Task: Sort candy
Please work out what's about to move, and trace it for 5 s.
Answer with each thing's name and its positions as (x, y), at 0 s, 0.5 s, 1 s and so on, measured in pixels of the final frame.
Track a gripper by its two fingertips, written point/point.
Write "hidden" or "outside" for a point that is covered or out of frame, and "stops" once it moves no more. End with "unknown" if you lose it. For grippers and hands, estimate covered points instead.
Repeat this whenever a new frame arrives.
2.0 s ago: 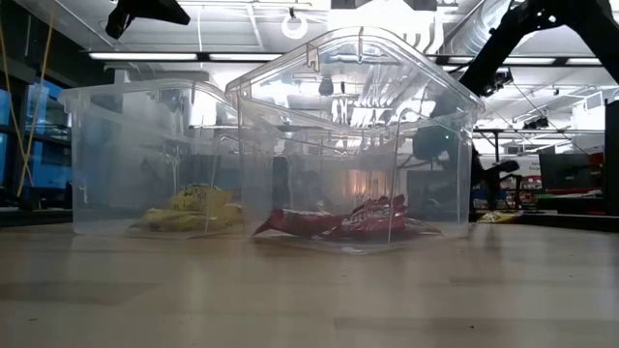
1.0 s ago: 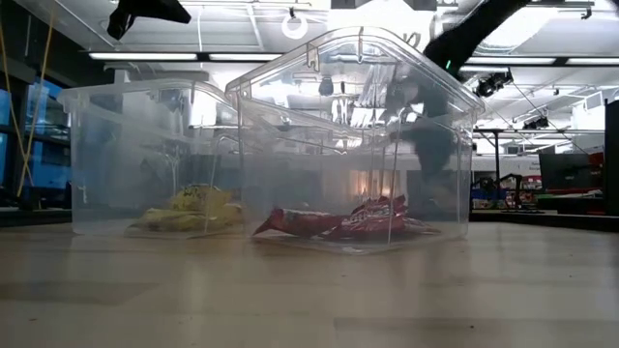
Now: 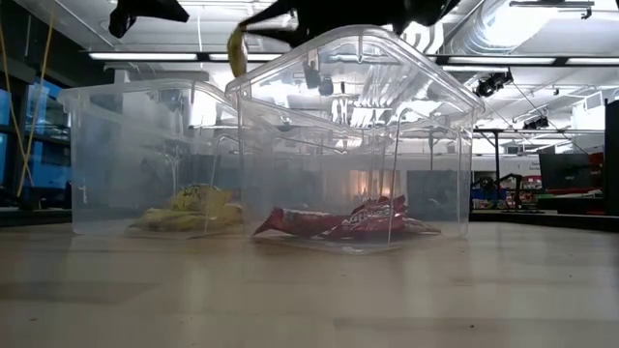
yellow candy packet: (237, 52) (228, 157) (234, 206) (246, 206) (249, 206) (249, 206) (249, 206) (248, 206) (225, 205) (214, 205) (215, 205)
clear bin with yellow candy: (172, 159) (172, 159) (178, 158) (186, 158) (189, 158) (189, 158) (189, 158) (186, 157) (163, 155) (154, 154) (155, 154)
clear bin with red candy: (355, 147) (355, 147) (365, 144) (380, 141) (386, 140) (401, 138) (414, 137) (396, 138) (372, 138) (386, 145) (390, 146)
robot's left gripper: (189, 20)/(189, 20) (147, 69)/(147, 69) (95, 150)/(95, 150) (121, 156)/(121, 156) (106, 161)/(106, 161) (109, 165)/(109, 165) (115, 166)/(115, 166) (41, 156)/(41, 156) outside outside outside
robot's right gripper: (241, 25)/(242, 28) (244, 11)/(250, 38) outside/(300, 2) (418, 83)/(418, 83) (516, 96)/(516, 96) (517, 116)/(517, 116) (497, 112)/(497, 112) (498, 143)/(498, 143) (408, 151)/(408, 151) (370, 113)/(370, 113) (366, 149)/(366, 149)

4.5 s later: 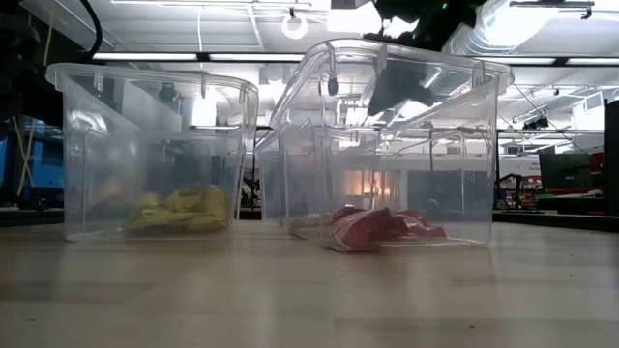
clear bin with red candy: (389, 146) (390, 146) (404, 142) stops
clear bin with brown candy: (324, 174) (327, 174) (339, 174) (339, 174) (358, 174) (388, 174) (399, 174) (408, 174) (427, 173) (452, 169) (482, 164)
robot's left gripper: outside outside outside outside (13, 176)/(13, 176) (14, 177)/(14, 177) (18, 177)/(18, 177) (21, 176)/(21, 176) (27, 174)/(27, 174) stops
robot's right gripper: (370, 116)/(370, 116) (370, 148)/(370, 148) (428, 137)/(428, 137) (381, 137)/(381, 137) (424, 152)/(424, 152) (472, 141)/(472, 141) (478, 128)/(478, 128) (453, 148)/(453, 148) (504, 118)/(504, 118) (481, 100)/(481, 100) (526, 161)/(526, 161)

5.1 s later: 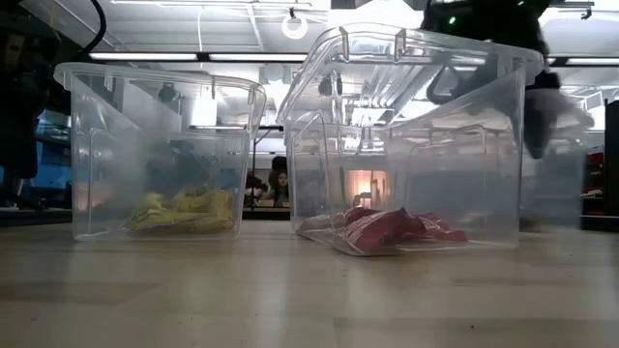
yellow candy packet: (220, 205) (220, 205) (186, 204) (179, 195) (179, 194) (181, 207) stops
clear bin with yellow candy: (161, 154) (161, 154) (156, 154) (156, 148) (153, 144) (161, 162) (161, 162) (156, 162) (147, 164) (138, 166) (138, 166)
clear bin with red candy: (406, 141) (385, 140) (288, 146) (263, 148) (270, 148) (273, 148) (273, 148) (270, 152) (268, 161) (267, 171) (267, 171)
clear bin with brown candy: (488, 162) (537, 151) (481, 156) (447, 164) (441, 169) (441, 169) (441, 169) (433, 169) (422, 171) (414, 175) (414, 175)
robot's left gripper: (30, 173)/(30, 173) (35, 173)/(35, 173) (30, 170)/(30, 170) (57, 140)/(57, 140) (61, 87)/(61, 87) (35, 109)/(35, 109) outside outside outside outside outside
robot's right gripper: (538, 159)/(538, 159) (490, 118)/(490, 118) (403, 151)/(403, 151) (378, 160)/(378, 160) (388, 134)/(388, 134) (378, 85)/(378, 85) (405, 84)/(405, 84) (371, 73)/(371, 73) (318, 110)/(318, 110) (310, 90)/(310, 90) (380, 1)/(380, 1)

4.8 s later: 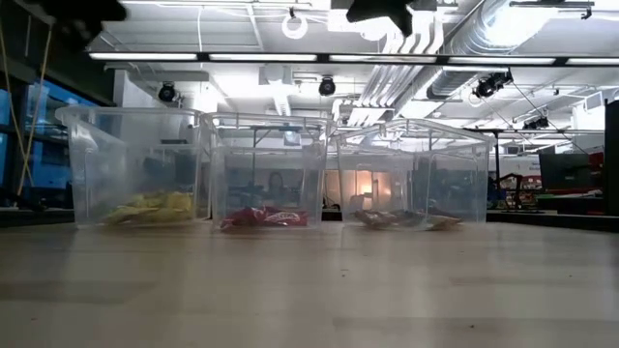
yellow candy packet: (178, 205) (178, 205) (178, 205) (178, 205) (178, 205) (178, 205) (177, 205) (171, 205) (169, 205) (159, 205) (149, 206)
clear bin with yellow candy: (138, 166) (138, 166) (138, 166) (138, 166) (138, 166) (138, 166) (138, 167) (132, 167) (129, 167) (115, 166) (100, 166)
clear bin with red candy: (267, 171) (267, 171) (267, 171) (267, 171) (267, 171) (267, 171) (264, 171) (261, 171) (258, 171) (240, 171) (223, 170)
clear bin with brown candy: (414, 175) (414, 175) (414, 175) (414, 175) (409, 175) (387, 177) (380, 178) (372, 177) (371, 177) (364, 175) (357, 174)
robot's left gripper: (123, 14)/(123, 14) (186, 15)/(186, 15) (168, 59)/(168, 59) (169, 64)/(169, 64) (170, 68)/(170, 68) (170, 72)/(170, 72) (169, 76)/(169, 76) (169, 82)/(169, 82) (165, 78)/(165, 78) (154, 39)/(154, 39) (142, 19)/(142, 19)
robot's right gripper: (345, 25)/(345, 25) outside (437, 7)/(437, 7) (483, 101)/(483, 101) (500, 166)/(500, 166) (441, 159)/(441, 159) (403, 164)/(403, 164) (385, 167)/(385, 167) (403, 171)/(403, 171) (418, 174)/(418, 174) (409, 169)/(409, 169)

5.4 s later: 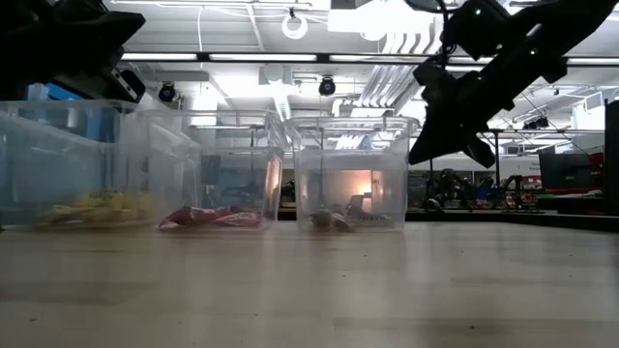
robot's left gripper: (142, 20)/(142, 20) (143, 22)/(143, 22) (143, 22)/(143, 22) (143, 22)/(143, 22) (121, 4)/(121, 4) outside outside stops
robot's right gripper: (408, 163)/(408, 163) (424, 101)/(424, 101) (443, 68)/(443, 68) (462, 152)/(462, 152) (480, 138)/(480, 138) (482, 76)/(482, 76) (481, 97)/(481, 97) stops

